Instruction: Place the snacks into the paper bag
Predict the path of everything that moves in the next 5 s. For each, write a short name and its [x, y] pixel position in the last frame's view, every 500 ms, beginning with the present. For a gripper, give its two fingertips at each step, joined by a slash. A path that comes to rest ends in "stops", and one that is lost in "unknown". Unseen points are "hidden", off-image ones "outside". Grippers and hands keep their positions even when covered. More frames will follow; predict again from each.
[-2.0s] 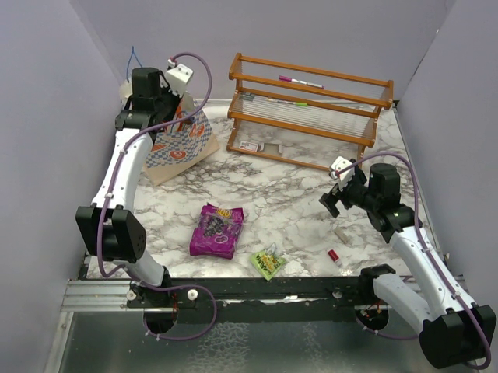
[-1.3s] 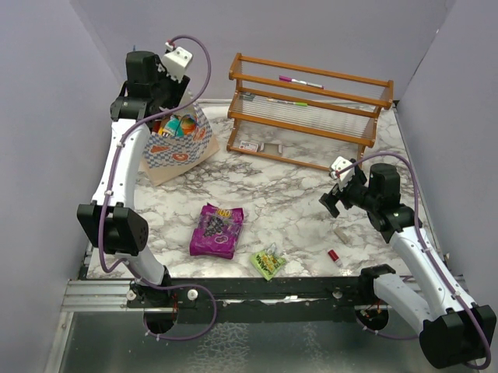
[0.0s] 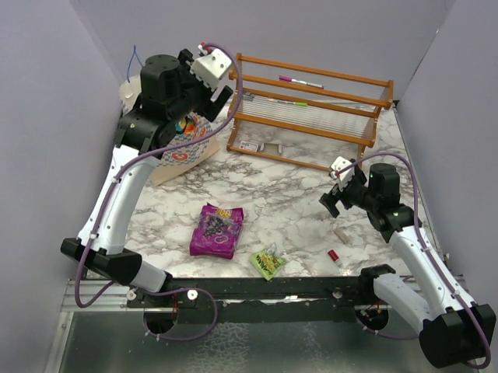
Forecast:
small green snack packet: [268, 263] [268, 263] [268, 263] [268, 263] [268, 263] [268, 263] [270, 260] [272, 254] [274, 250] [276, 246] [277, 243]
robot's left gripper: [197, 75]/[222, 96] [232, 119]/[247, 144] [247, 192]/[252, 216] [261, 227]/[261, 246] [262, 247]/[261, 260] [261, 256]/[260, 261] [261, 258]/[261, 259] [263, 252]/[263, 252] [262, 250]/[262, 250] [266, 243]/[266, 244] [267, 240]/[267, 241]
robot's right gripper: [320, 200]/[338, 176] [320, 199]/[339, 176] [322, 198]/[342, 176] [323, 198]/[343, 176] [324, 198]/[343, 177] [324, 199]/[343, 177] [323, 199]/[343, 178] [325, 209]/[338, 186] [327, 215]/[343, 197] [331, 206]/[352, 190] [330, 200]/[352, 186]

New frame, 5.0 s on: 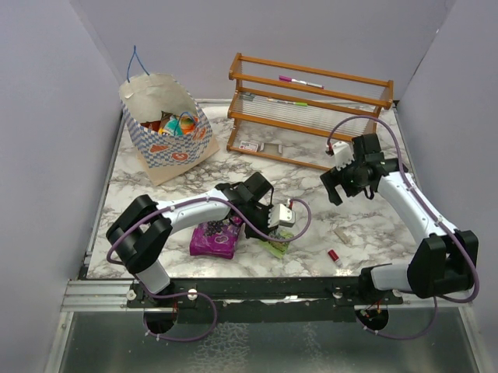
small green snack packet: [277, 243] [278, 242] [281, 236] [281, 236] [284, 226] [286, 187] [248, 117] [183, 77] [166, 93] [166, 104] [168, 111]
robot's left gripper: [267, 240]/[267, 241] [268, 239]/[268, 240] [271, 235]/[271, 235] [270, 235]/[270, 235] [272, 231]/[272, 231] [280, 193]/[280, 193] [234, 115]/[235, 116] [164, 78]/[164, 79] [152, 102]/[152, 103] [157, 118]/[158, 118] [158, 119]/[159, 120]
robot's right gripper: [330, 200]/[352, 185] [330, 185]/[353, 170] [332, 199]/[354, 181] [334, 202]/[348, 178] [328, 197]/[345, 173] [319, 195]/[338, 174] stops

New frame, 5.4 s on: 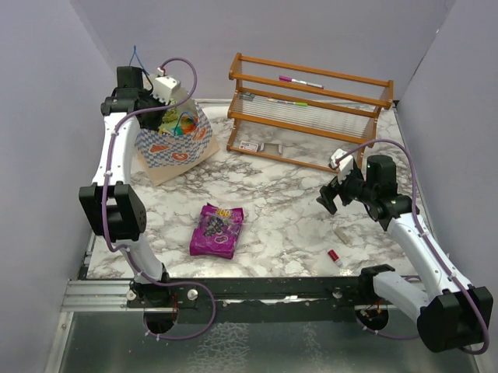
robot's left gripper: [160, 123]/[160, 123] [162, 127]/[162, 127] [164, 134]/[165, 134] [162, 130]/[167, 134] [156, 116]/[172, 128] [148, 98]/[172, 115] [139, 91]/[168, 107] [154, 128]/[177, 147] [195, 184]/[203, 208] [224, 201]/[223, 224] [232, 199]/[227, 220]

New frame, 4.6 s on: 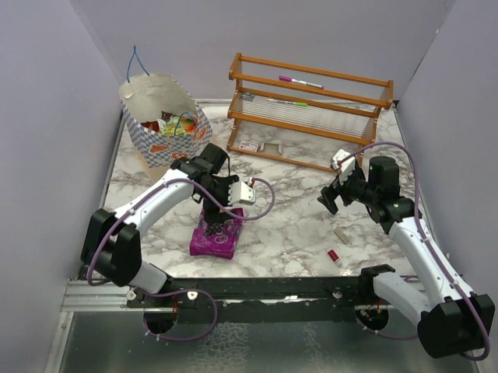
purple snack bag: [216, 232] [216, 232] [216, 232] [217, 231] [221, 221] [226, 206] [228, 195] [233, 161] [237, 128] [229, 89] [174, 76]
robot's left gripper: [226, 200]/[224, 223] [232, 201]/[226, 222] [230, 214]/[227, 224] [227, 218]/[227, 218] [226, 208]/[226, 209] [227, 193]/[227, 194] [227, 183]/[227, 183] [228, 167]/[228, 167] [226, 124]/[227, 124] [221, 64]/[222, 65] [144, 47]/[145, 48]
robot's right gripper: [318, 198]/[336, 176] [317, 198]/[336, 177] [317, 199]/[335, 177] [317, 199]/[336, 178] [318, 199]/[336, 177] [322, 198]/[340, 179] [319, 203]/[338, 191] [315, 193]/[335, 183] [322, 193]/[343, 178] stops

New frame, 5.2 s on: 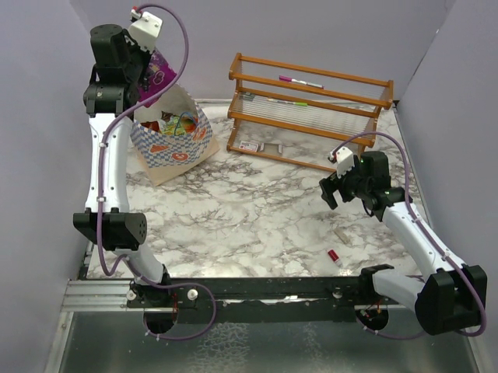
purple snack bag: [153, 78] [153, 102] [166, 110] [169, 117] [170, 122] [170, 124] [171, 126] stops
robot's left gripper: [135, 56]/[135, 56] [140, 83]/[140, 84] [156, 89]/[157, 89] [161, 101]/[162, 102] [164, 111]/[164, 111] [170, 113]/[171, 113] [172, 119]/[173, 121] [161, 100]/[176, 122] [142, 77]/[167, 99] [134, 94]/[165, 106] [130, 113]/[163, 121]

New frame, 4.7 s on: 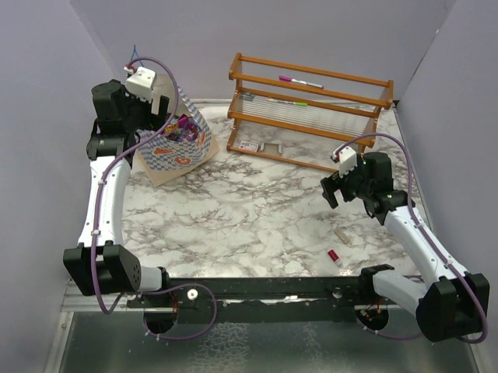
robot's left gripper: [133, 102]/[164, 112] [128, 121]/[161, 129] [129, 135]/[163, 142] [136, 137]/[169, 144] [138, 141]/[170, 148] [135, 142]/[168, 149] [133, 146]/[166, 152] stops
robot's right gripper: [323, 194]/[345, 177] [329, 186]/[355, 172] [333, 169]/[361, 155] [336, 168]/[366, 155] [344, 166]/[375, 153] [349, 165]/[382, 153] stops

